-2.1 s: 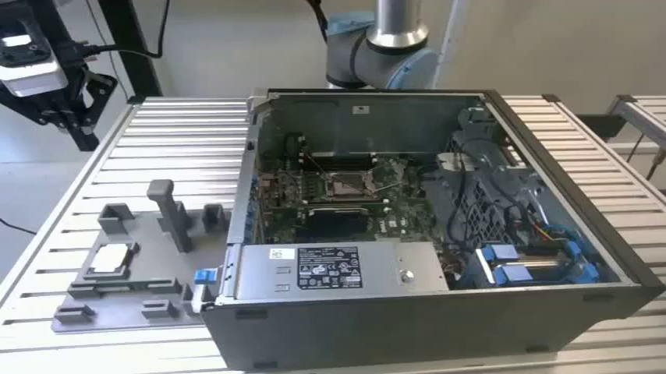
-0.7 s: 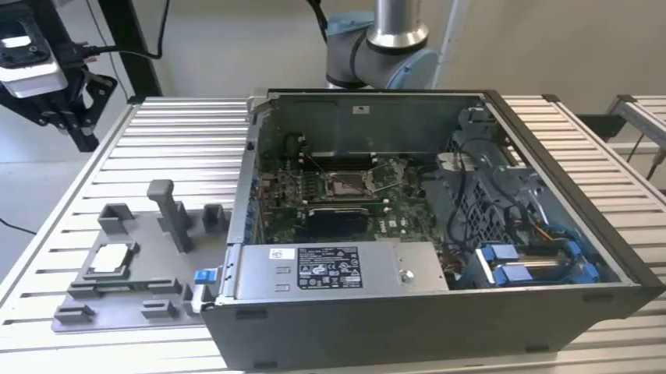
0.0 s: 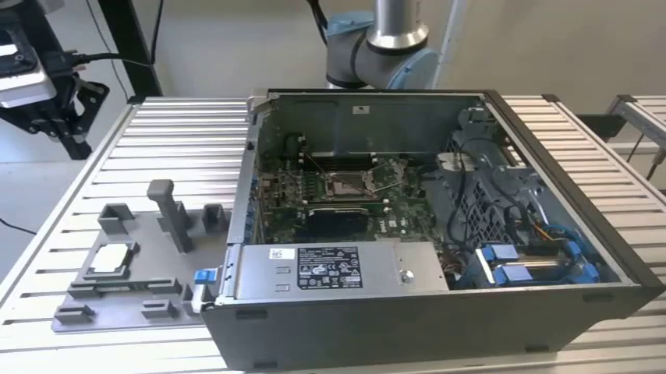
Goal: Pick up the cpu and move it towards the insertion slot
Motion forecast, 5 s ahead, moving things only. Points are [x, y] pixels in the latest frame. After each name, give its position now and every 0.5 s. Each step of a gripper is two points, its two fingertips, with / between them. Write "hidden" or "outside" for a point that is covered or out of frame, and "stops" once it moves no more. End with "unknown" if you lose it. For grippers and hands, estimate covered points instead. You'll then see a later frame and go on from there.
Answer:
black two-finger gripper: [76, 158]/[87, 156] [69, 162]/[81, 160] [58, 163]/[80, 161] [44, 163]/[84, 162] [44, 163]/[84, 162] [41, 163]/[86, 162] [40, 163]/[87, 162] [40, 164]/[88, 163] [41, 165]/[89, 163] stops

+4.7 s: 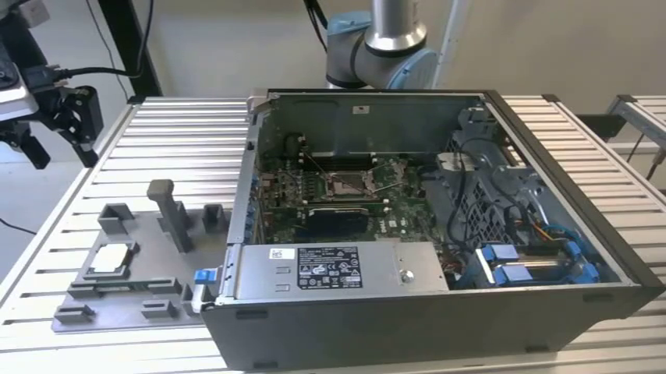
black two-finger gripper: [43, 167]/[90, 165] [44, 168]/[91, 166] [44, 169]/[91, 167] [46, 171]/[92, 169] [48, 175]/[94, 172] [50, 177]/[96, 176] [53, 180]/[98, 179] [55, 183]/[99, 182] [56, 186]/[101, 184] [58, 189]/[103, 187] [60, 192]/[104, 190]

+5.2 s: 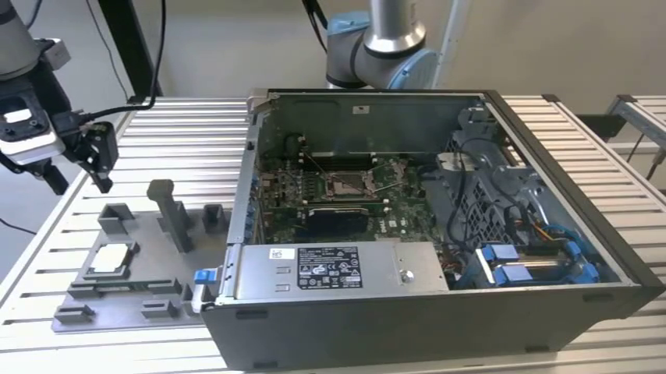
black two-finger gripper: [61, 193]/[105, 191] [65, 198]/[108, 196] [68, 207]/[111, 205] [70, 213]/[112, 211] [72, 220]/[114, 218] [74, 226]/[117, 224] [77, 233]/[119, 231] [79, 237]/[120, 235] [80, 241]/[121, 238] [82, 244]/[123, 242] [83, 248]/[124, 246]

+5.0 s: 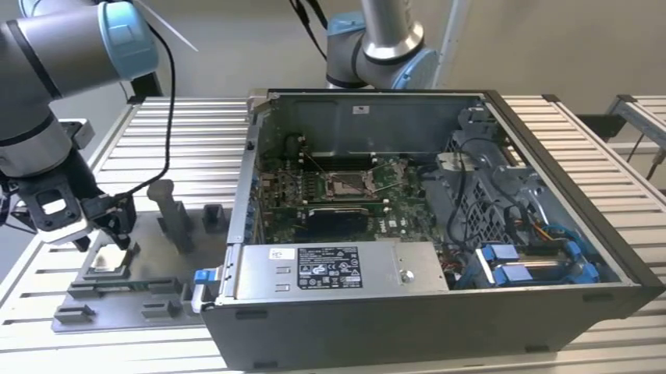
black two-finger gripper: [83, 248]/[124, 246] [85, 252]/[125, 250] [87, 254]/[126, 252] [88, 257]/[127, 255] [89, 259]/[129, 257] stops

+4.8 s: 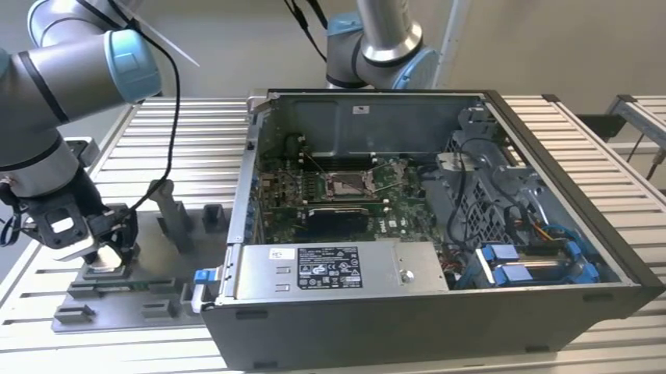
silver square CPU: [109, 257] [109, 256] [107, 255] [104, 252] [101, 249] [98, 245] [96, 242] [93, 239] [91, 236] [88, 233] [85, 230]
black two-finger gripper: [93, 262]/[126, 260] [92, 261]/[125, 259] [91, 260]/[124, 258] [88, 257]/[122, 255] [86, 254]/[119, 252] [83, 250]/[117, 248] [80, 247]/[115, 245] [78, 244]/[113, 243] [75, 241]/[111, 240] [73, 238]/[108, 236] [70, 235]/[106, 232]

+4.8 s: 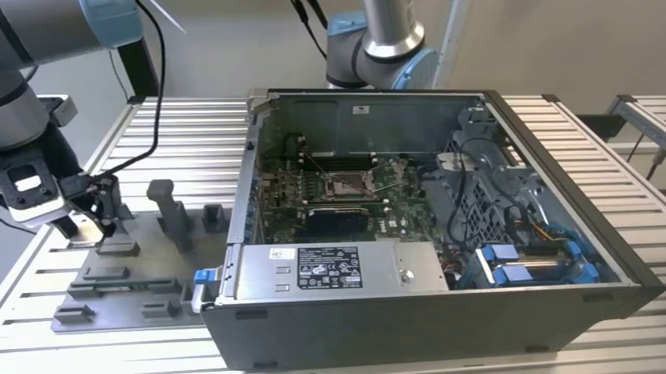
silver square CPU: [86, 232] [84, 228] [81, 225] [79, 222] [77, 220] [75, 217] [73, 214] [71, 211] [69, 209] [67, 207] [65, 204]
black two-finger gripper: [71, 236]/[107, 234] [68, 233]/[105, 230] [66, 229]/[103, 227] [63, 226]/[101, 225] [61, 223]/[99, 222] [59, 220]/[97, 219] [56, 217]/[95, 216] [54, 215]/[94, 214] [52, 213]/[92, 212] [51, 211]/[91, 210] [49, 208]/[89, 207]

